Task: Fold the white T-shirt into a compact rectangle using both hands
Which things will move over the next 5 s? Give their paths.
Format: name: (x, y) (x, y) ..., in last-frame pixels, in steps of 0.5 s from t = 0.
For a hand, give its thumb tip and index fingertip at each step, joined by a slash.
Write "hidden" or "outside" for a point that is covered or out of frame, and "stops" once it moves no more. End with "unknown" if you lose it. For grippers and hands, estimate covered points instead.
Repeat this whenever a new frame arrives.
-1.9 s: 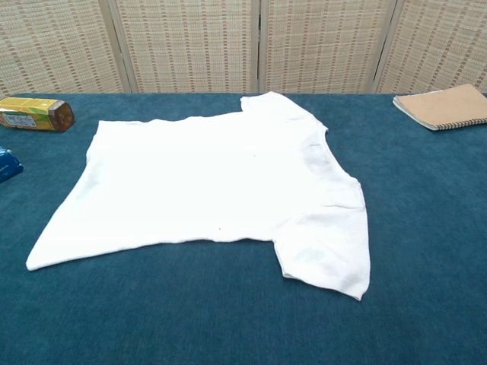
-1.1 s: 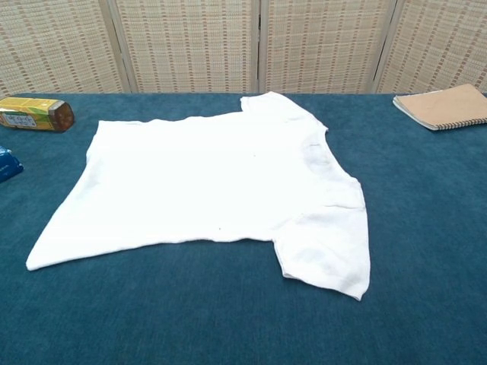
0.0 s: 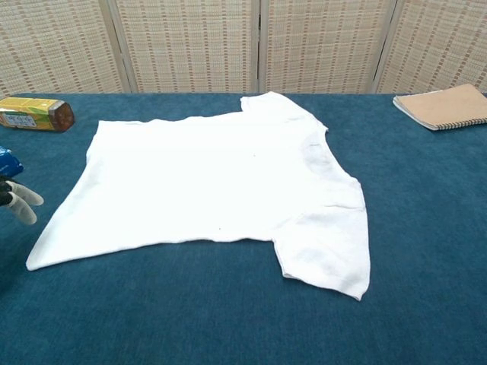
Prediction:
left robot hand: (0, 262)/(33, 222) (19, 271)/(48, 232) (34, 271)/(58, 238) (39, 264)/(58, 234) (44, 247)/(55, 231) (45, 233)/(52, 226) (42, 231)/(49, 225) (39, 233)/(46, 226) stops
right robot hand: outside outside outside outside outside (460, 230)/(413, 192) (431, 245)/(390, 209) (391, 259)/(358, 226) (373, 256)/(343, 227) (363, 252)/(335, 225) (356, 242)/(332, 223)

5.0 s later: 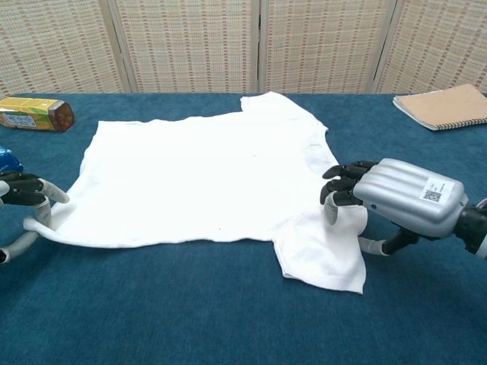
white T-shirt: (215, 188) (215, 187) (215, 186) (224, 185) (245, 201) (260, 228) (255, 256) (251, 256) (233, 248) (227, 238) (220, 234)
left robot hand: (37, 233)/(46, 227) (37, 230)/(45, 224) (32, 219)/(39, 212) (6, 210)/(10, 202) outside outside outside outside (0, 220)/(7, 214) (25, 197)/(34, 191) (50, 188)/(59, 181)
right robot hand: (356, 242)/(332, 223) (352, 234)/(342, 229) (355, 228)/(347, 222) (389, 211)/(378, 203) (452, 220)/(435, 211) (483, 259)/(479, 251) outside outside (473, 231)/(456, 224) (429, 208)/(416, 200) (396, 196)/(385, 189)

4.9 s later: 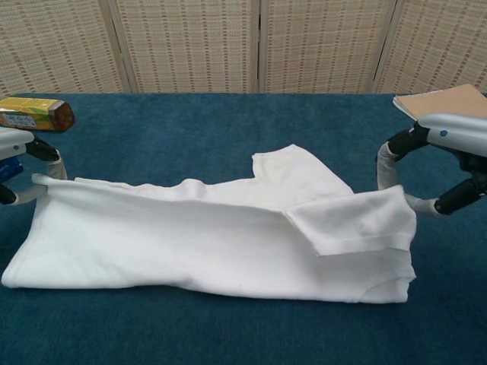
white T-shirt: (221, 234) (219, 231) (218, 227) (218, 226) (218, 226) (218, 223) (219, 219) (218, 217) (215, 216) stops
left robot hand: (47, 188)/(56, 182) (61, 187)/(70, 180) (67, 184)/(76, 177) (70, 181)/(89, 168) (40, 161)/(66, 131) (6, 152)/(32, 114) (0, 149)/(26, 112) (0, 150)/(23, 111) (0, 150)/(17, 110) (0, 147)/(11, 106) outside
right robot hand: (400, 198)/(389, 190) (381, 191)/(370, 184) (372, 181)/(361, 175) (368, 172)/(359, 166) (362, 167)/(352, 159) (361, 163)/(352, 155) (366, 158)/(358, 150) (360, 156)/(352, 149) (350, 157)/(343, 150) (343, 161)/(329, 128) (336, 164)/(316, 113)

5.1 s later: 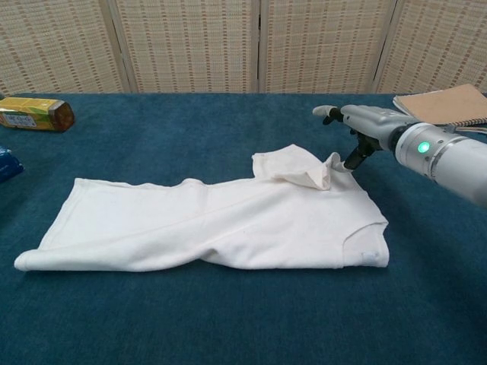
right robot hand: (335, 165)/(314, 112) (330, 175)/(299, 126) (336, 180)/(307, 144) (336, 184)/(317, 163) (328, 183)/(326, 175) (322, 167)/(320, 161) (311, 148)/(308, 143) (297, 136)/(294, 130) (291, 132)/(283, 121) (292, 119)/(276, 75) (347, 85)/(327, 35)

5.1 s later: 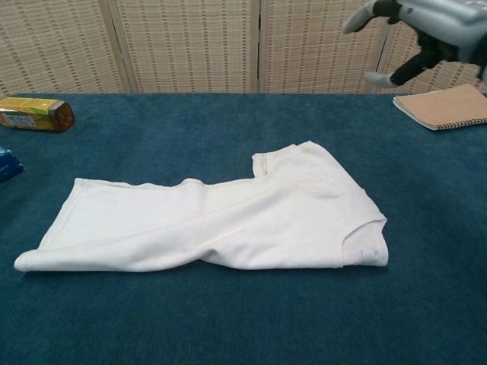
white T-shirt: (215, 215) (215, 215) (215, 215) (215, 215) (215, 215) (215, 215) (215, 215) (215, 215) (211, 213) (196, 211) (183, 211)
left robot hand: outside (0, 161)/(40, 120) (28, 198)/(82, 157) (37, 217)/(91, 179) (41, 225)/(91, 188) (53, 226)/(102, 193) (60, 222)/(99, 202) (69, 216)/(91, 207) (61, 204)/(77, 199) (33, 189)/(48, 185) (29, 176)/(43, 172)
right robot hand: (365, 76)/(345, 31) (485, 76)/(460, 22) outside outside outside outside outside outside outside outside outside

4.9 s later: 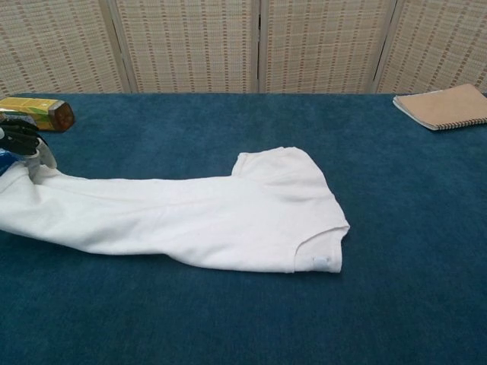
white T-shirt: (181, 211) (194, 208) (223, 207) (241, 210) (247, 215) (255, 215) (261, 216) stops
left robot hand: (18, 181)/(32, 176) (74, 156)/(89, 154) (146, 124)/(161, 124) (216, 135)/(230, 133) (263, 172)/(276, 167) (295, 170)/(308, 164) (317, 176)/(330, 169) (319, 196)/(343, 165) (295, 184)/(333, 119) (200, 134)/(227, 73) (80, 125)/(104, 55)

